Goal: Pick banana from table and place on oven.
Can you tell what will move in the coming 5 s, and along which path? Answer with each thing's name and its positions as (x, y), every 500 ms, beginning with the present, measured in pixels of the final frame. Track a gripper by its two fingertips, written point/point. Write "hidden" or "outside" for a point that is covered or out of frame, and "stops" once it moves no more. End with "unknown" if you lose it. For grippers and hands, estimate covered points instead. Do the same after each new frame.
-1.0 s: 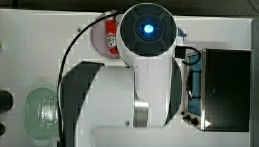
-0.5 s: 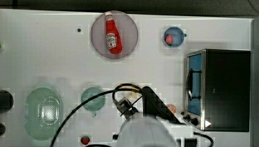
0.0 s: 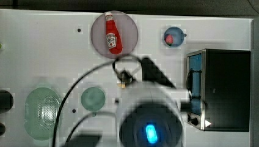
peeled toy banana: (129, 90) (129, 90) (129, 90) hidden hidden hidden hidden hidden (209, 79) hidden hidden
gripper: (149, 103)/(130, 81) (139, 93)/(126, 78) (137, 99)/(126, 86) (136, 96)/(125, 84) (127, 92)/(122, 87) (127, 90)/(123, 86) (133, 85)/(127, 78) (161, 75)/(154, 65) (224, 90)/(218, 82) (233, 102)/(226, 94) (242, 93)/(224, 78)

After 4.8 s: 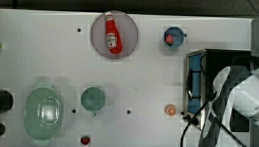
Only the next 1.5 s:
gripper: (241, 98)/(226, 85) (233, 93)/(214, 79) (193, 86)/(173, 66) (133, 100)/(111, 75)

